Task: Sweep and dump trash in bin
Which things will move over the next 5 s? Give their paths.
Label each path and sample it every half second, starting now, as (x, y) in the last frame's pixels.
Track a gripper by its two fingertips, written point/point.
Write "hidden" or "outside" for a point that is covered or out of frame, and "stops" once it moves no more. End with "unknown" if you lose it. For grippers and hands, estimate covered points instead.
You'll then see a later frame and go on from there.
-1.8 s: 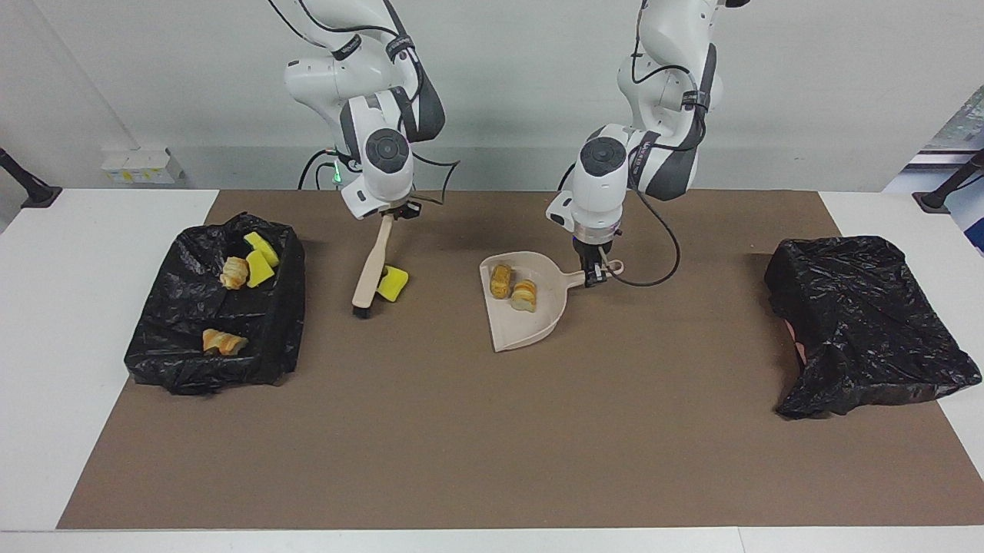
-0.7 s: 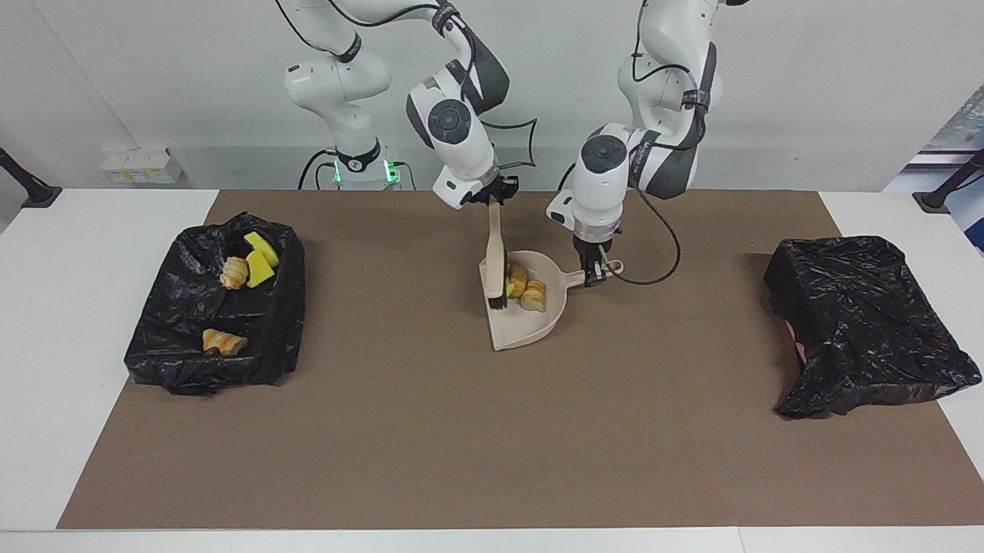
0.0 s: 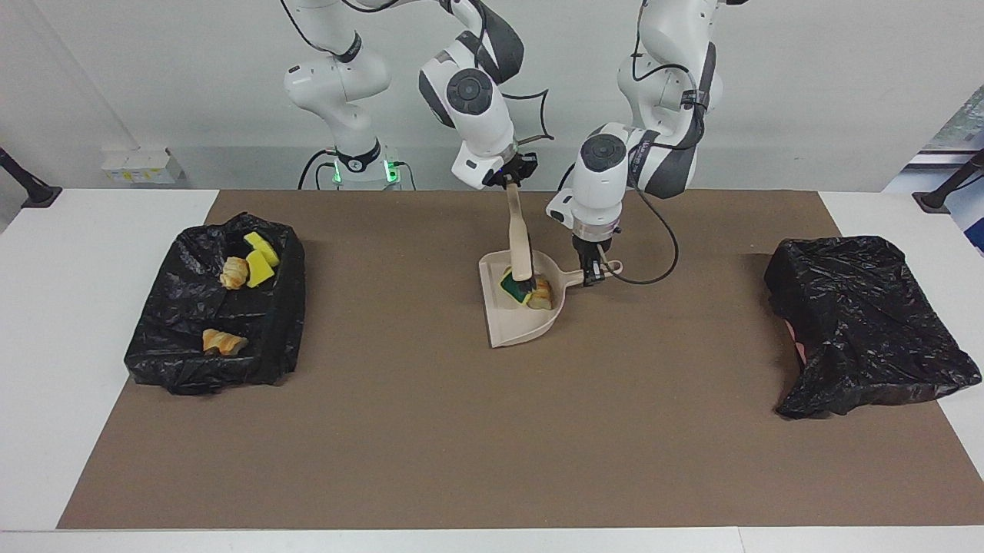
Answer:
beige hand brush: (518, 238) (514, 223) (503, 211) (503, 206) (523, 215) stops
beige dustpan: (526, 296) (526, 296) (561, 310) (605, 319) (678, 311) (758, 291) (839, 279) (893, 287) (916, 299) (937, 277) (941, 254)
yellow and green sponge: (515, 286) (509, 318) (546, 335) (595, 346) (674, 339) (763, 320) (854, 305) (907, 312) (918, 324) (895, 317) (898, 313)
golden brown bread piece: (529, 283) (517, 283) (550, 295) (593, 303) (665, 295) (742, 275) (821, 264) (864, 275) (842, 303) (837, 327) (836, 327)
small striped croissant: (541, 293) (540, 293) (575, 308) (621, 318) (693, 311) (771, 293) (853, 280) (905, 285) (888, 301) (853, 318) (852, 318)
robot's left gripper: (584, 274)/(588, 285) (585, 275)/(589, 286) (612, 289)/(616, 301) (670, 298)/(676, 312) (749, 292)/(756, 306) (831, 275)/(839, 289) (922, 250)/(933, 262) (982, 247)/outside outside outside outside
robot's right gripper: (507, 187)/(518, 185) (498, 170)/(509, 167) (474, 165)/(485, 163) (492, 164)/(502, 163) (512, 177)/(522, 176) (512, 180)/(521, 180) (508, 184)/(523, 184) (507, 194)/(542, 193) (445, 187)/(488, 190) (344, 169)/(394, 176) (297, 153)/(351, 164)

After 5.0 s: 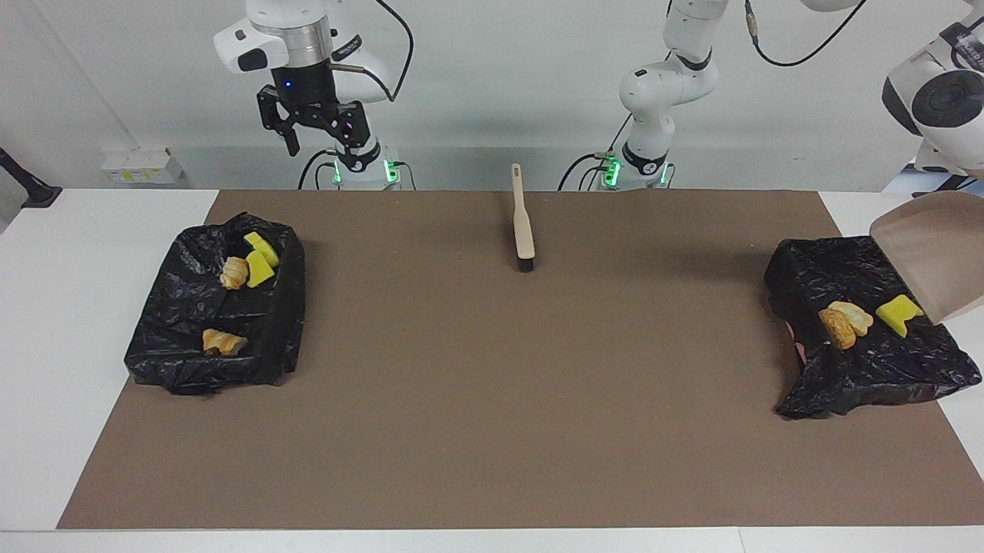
beige dustpan: (941, 253) (926, 243) (945, 229) (881, 258) (775, 291) (731, 294) (658, 299) (576, 327) (542, 350) stops
robot's left gripper: outside outside outside (945, 184)/(961, 194) (826, 222)/(842, 231) (759, 223)/(776, 229) (662, 228)/(678, 232) (572, 258)/(587, 260) (533, 292)/(547, 293) (525, 293)/(566, 294) (606, 281)/(652, 282)
robot's right gripper: (296, 154)/(349, 164) (273, 164)/(328, 173) (268, 163)/(324, 172) (270, 163)/(325, 172) (268, 163)/(324, 172) (256, 164)/(312, 173) (238, 165)/(293, 174) stops

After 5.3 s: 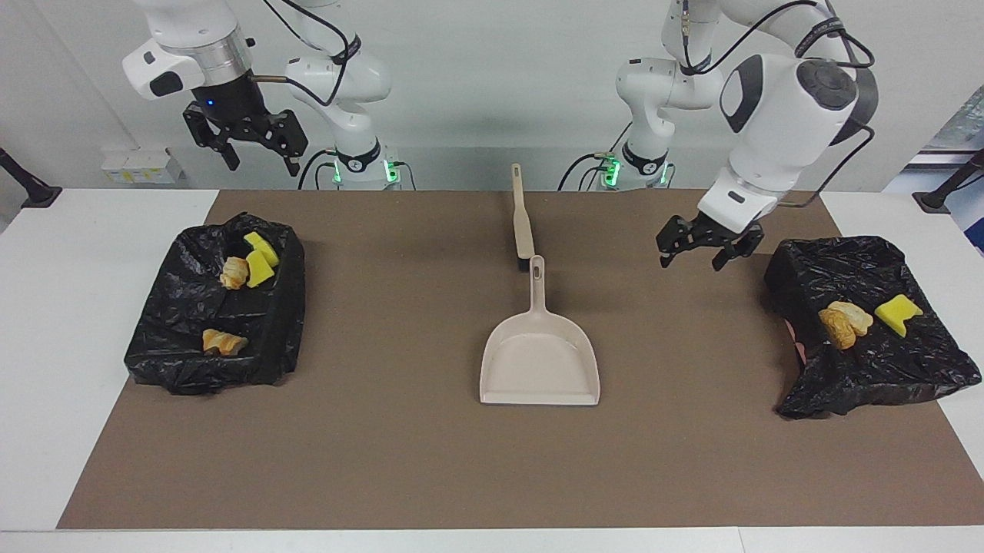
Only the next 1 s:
robot's left gripper: (665, 264)/(713, 267) (736, 246)/(784, 248) (761, 217)/(814, 218)

